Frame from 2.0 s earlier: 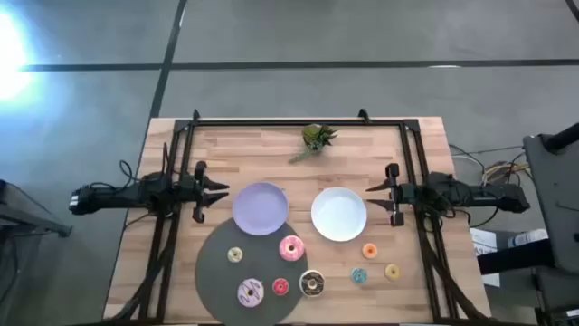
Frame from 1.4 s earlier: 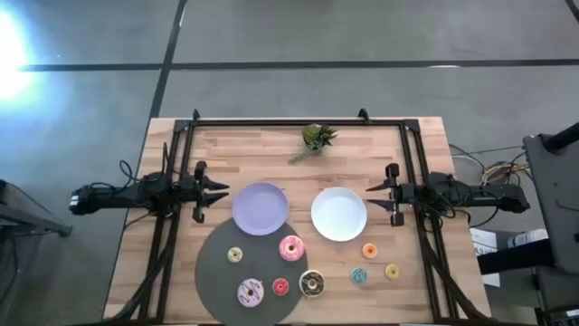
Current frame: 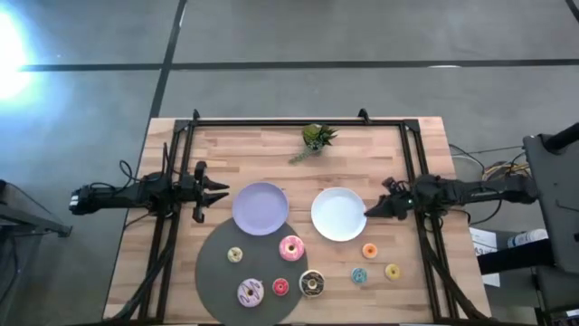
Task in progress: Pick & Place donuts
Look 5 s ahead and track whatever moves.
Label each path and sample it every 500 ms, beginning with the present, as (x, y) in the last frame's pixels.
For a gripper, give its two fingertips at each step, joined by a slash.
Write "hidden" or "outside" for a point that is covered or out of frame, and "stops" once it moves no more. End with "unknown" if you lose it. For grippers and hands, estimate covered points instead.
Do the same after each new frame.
small yellow donut: (392, 272) (392, 272) hidden hidden hidden hidden hidden (400, 282) (399, 281) hidden hidden
robot's right gripper: (366, 216)/(365, 216) (379, 249)/(382, 243) (394, 270)/(402, 261) (395, 270)/(401, 260) (396, 277)/(401, 267) (395, 280)/(399, 270) (402, 285)/(404, 273) (401, 288)/(403, 276) (394, 277)/(395, 277) (357, 227)/(358, 227) (350, 228)/(352, 225)

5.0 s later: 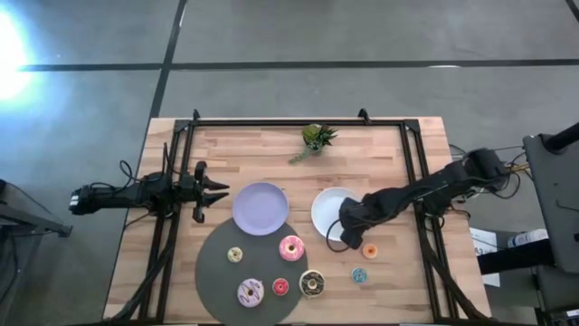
robot's left gripper: (229, 189)/(229, 193) (229, 189)/(229, 193) (229, 188)/(229, 192) (215, 161)/(213, 162) (257, 183)/(258, 184) (304, 199)/(305, 202) (336, 212)/(337, 216) (342, 220)/(344, 223) (333, 216)/(335, 220) (320, 210)/(322, 214) (318, 211)/(320, 215)
robot's right gripper: (350, 228)/(352, 225) (350, 222)/(355, 213) (350, 225)/(354, 216) (350, 226)/(354, 217) (350, 226)/(354, 217) (343, 225)/(349, 218) (343, 216)/(351, 213) (347, 218)/(354, 215) (368, 234)/(370, 225) (377, 263)/(377, 253) (368, 263)/(367, 253)

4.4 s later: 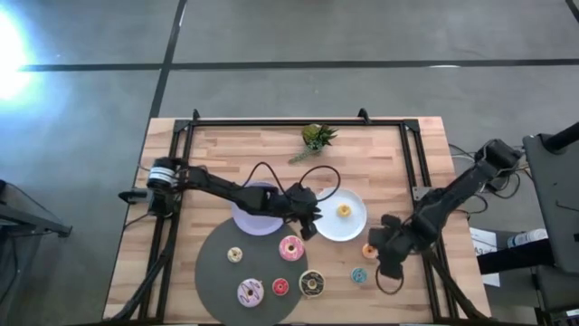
small orange and pink donut: (369, 250) hidden hidden hidden (353, 192) (347, 192) (342, 190) (339, 191) (333, 199) (328, 216) (332, 221)
robot's left gripper: (321, 211)/(322, 214) (319, 210)/(321, 214) (318, 211)/(320, 215) (318, 211)/(320, 215) (333, 214)/(334, 218) (332, 193)/(337, 202) (333, 190)/(338, 199) (333, 187)/(338, 196) (332, 191)/(332, 192) (321, 193)/(321, 193) (321, 202)/(321, 202)
robot's right gripper: (377, 259)/(378, 248) (369, 262)/(368, 252) (370, 260)/(371, 252) (367, 251)/(368, 251) (356, 204)/(356, 204) (346, 191)/(347, 191) (340, 190)/(341, 191) (335, 189)/(336, 189) (334, 199)/(338, 200) (354, 197)/(361, 195) (361, 232)/(367, 226)

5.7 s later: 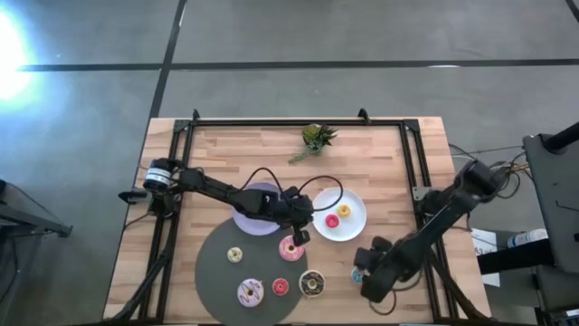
small blue donut: (358, 275) (358, 274) (354, 268) (352, 234) hidden hidden hidden hidden hidden hidden (348, 226)
small white donut: (235, 254) (235, 254) (235, 254) (235, 254) (235, 254) (235, 254) (235, 254) (235, 254) (235, 254) (236, 255) (249, 247)
robot's left gripper: (313, 219)/(313, 219) (311, 227)/(311, 227) (310, 224)/(310, 224) (296, 206)/(296, 206) (277, 201)/(277, 201) (270, 225)/(270, 225) (241, 255)/(241, 255) (231, 244)/(233, 251) (232, 246)/(234, 253) (236, 252)/(238, 258) (239, 252)/(239, 252)
robot's right gripper: (363, 278)/(366, 266) (360, 274)/(365, 263) (356, 269)/(358, 267) (352, 231)/(353, 230) (350, 231)/(355, 224) (345, 248)/(346, 237) (337, 258)/(337, 246) (337, 258)/(337, 246) (337, 257)/(337, 246) (336, 256)/(337, 245) (337, 237)/(340, 227)

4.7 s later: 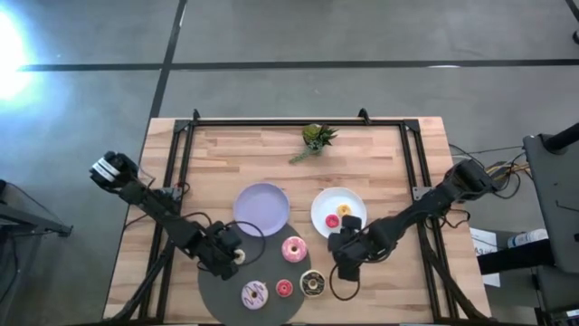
small white donut: (238, 256) (259, 239) (314, 212) (320, 213) (324, 213) stops
small red donut: (284, 288) (284, 288) (284, 288) (284, 288) (284, 288) (284, 288) (284, 288) hidden hidden hidden (307, 238)
robot's left gripper: (238, 255)/(239, 258) (260, 234)/(260, 234) (316, 207)/(316, 207) (327, 210)/(327, 211) (318, 205)/(319, 210) (275, 241)/(274, 246) (276, 275)/(275, 280) (285, 273)/(286, 280) (283, 277)/(284, 286) (283, 280)/(284, 281) (315, 217)/(315, 217)
robot's right gripper: (336, 255)/(337, 244) (349, 223)/(354, 215) (357, 212)/(362, 205) (362, 210)/(368, 202) (366, 212)/(372, 204) (362, 225)/(365, 216) (359, 221)/(363, 213) (362, 227)/(365, 218) (363, 230)/(366, 220) (364, 228)/(367, 218) (363, 223)/(366, 214)

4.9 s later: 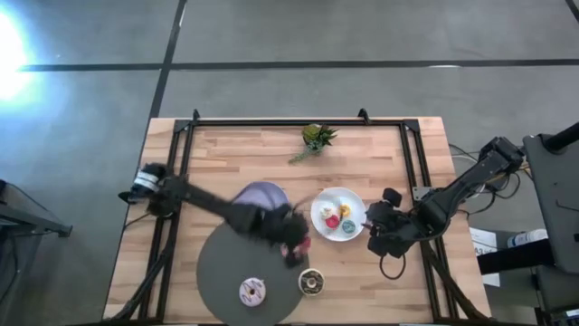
small red donut: (304, 243) (320, 219) (336, 196) stops
large pink donut: (292, 247) (292, 247) (292, 247) (291, 251) (290, 256) (289, 257) (289, 257) (289, 257) (290, 254) (280, 236) (266, 215)
robot's left gripper: (306, 238)/(306, 238) (330, 187)/(330, 187) (332, 192)/(334, 196) (313, 221)/(315, 227) (291, 240)/(293, 246) (294, 232)/(295, 238) (290, 241)/(290, 251) (289, 245)/(289, 256) (289, 241)/(289, 247) (284, 231)/(284, 231) (264, 210)/(264, 210)

